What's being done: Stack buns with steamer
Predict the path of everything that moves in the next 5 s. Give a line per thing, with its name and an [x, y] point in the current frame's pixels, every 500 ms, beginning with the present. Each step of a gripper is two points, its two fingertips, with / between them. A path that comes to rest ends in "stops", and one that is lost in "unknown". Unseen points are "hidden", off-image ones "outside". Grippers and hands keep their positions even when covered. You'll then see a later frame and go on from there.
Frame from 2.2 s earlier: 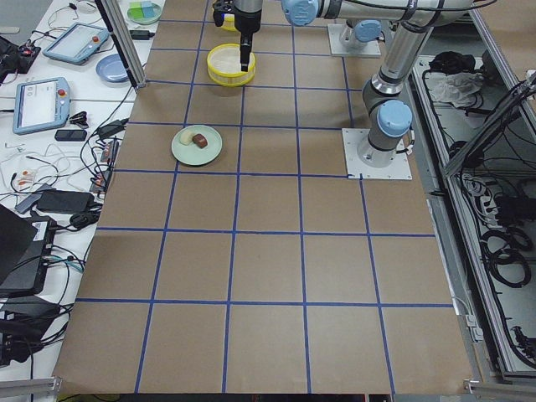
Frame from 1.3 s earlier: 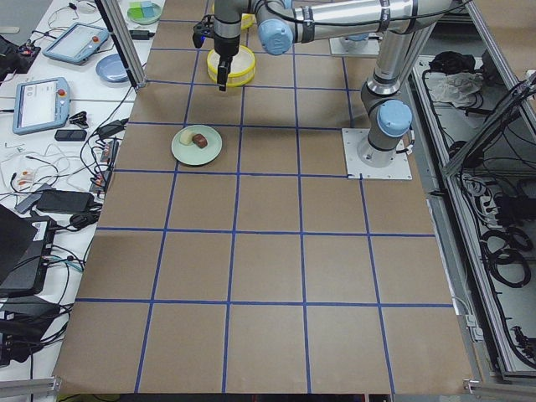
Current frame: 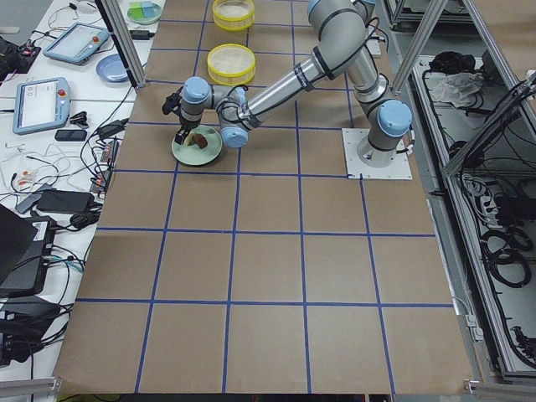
pale yellow bun: [187, 137] [187, 137] [188, 129] [193, 101] [198, 74] hidden hidden hidden hidden hidden hidden
yellow steamer tray: [234, 13] [234, 13] [234, 13] [234, 13] [234, 13] [234, 13] [234, 13] [233, 13] [232, 11] [228, 15] [222, 23]
robot's left gripper: [182, 143]/[193, 127] [182, 144]/[190, 129] [183, 140]/[186, 134] [180, 126]/[181, 124] [192, 77]/[192, 76] [220, 56]/[220, 54] [232, 66]/[231, 61] [235, 69]/[228, 52] [225, 65]/[219, 46] [208, 87]/[206, 68] [207, 119]/[210, 100]
robot's right gripper: [233, 0]/outside [237, 6]/outside [236, 5]/[237, 1] [234, 4]/outside [234, 5]/[235, 0] [236, 5]/[236, 4] [236, 5]/[236, 4] [236, 3]/[236, 2] outside outside [223, 5]/[223, 5]

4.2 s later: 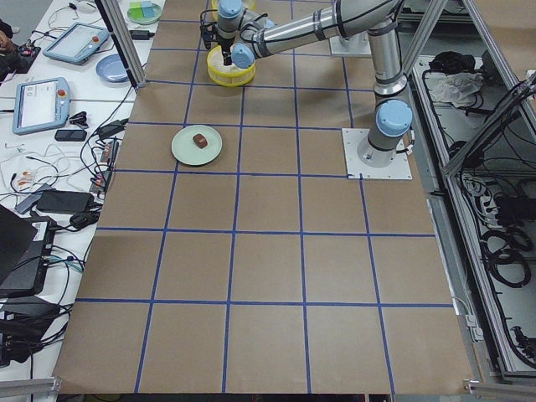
brown bun: [200, 141] [200, 141] [200, 141] [200, 141] [200, 141] [199, 140] [196, 135] [191, 118] [187, 101] [191, 83] [206, 64]
yellow steamer tray: [232, 11] [226, 19] [220, 26] [219, 34] [224, 43] [228, 50] [229, 50] stops
robot's left gripper: [216, 70]/[212, 50] [205, 101]/[205, 82] [206, 129]/[213, 112] [194, 144]/[206, 131] [194, 146]/[205, 135] [199, 143]/[201, 141] [194, 137]/[196, 135] [189, 120]/[190, 119] [187, 106]/[187, 104] [189, 83]/[189, 81] [203, 56]/[203, 54]
robot's right gripper: outside [227, 1]/[227, 0] [223, 11]/[223, 10] [229, 30]/[230, 29] [236, 37]/[236, 36] [236, 38]/[236, 37] [237, 39]/[237, 37] [239, 38]/[239, 37] [238, 39]/[239, 35] [235, 34]/[239, 25] [240, 7]/outside

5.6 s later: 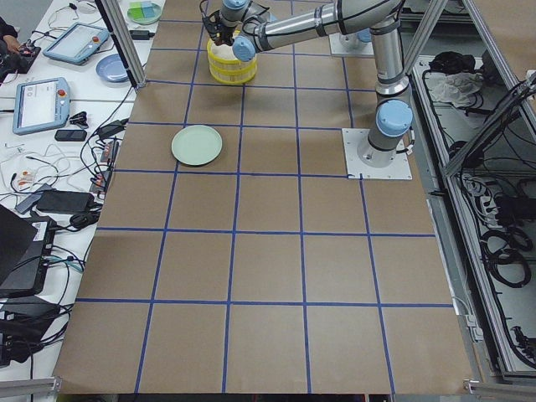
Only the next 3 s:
brown bun: [224, 40] [232, 49] [234, 53] stops
robot's left gripper: [223, 42]/[222, 40] [233, 49]/[225, 35] [234, 49]/[224, 30] [224, 52]/[219, 32] [223, 72]/[223, 53] [233, 77]/[235, 62] [239, 79]/[240, 62]

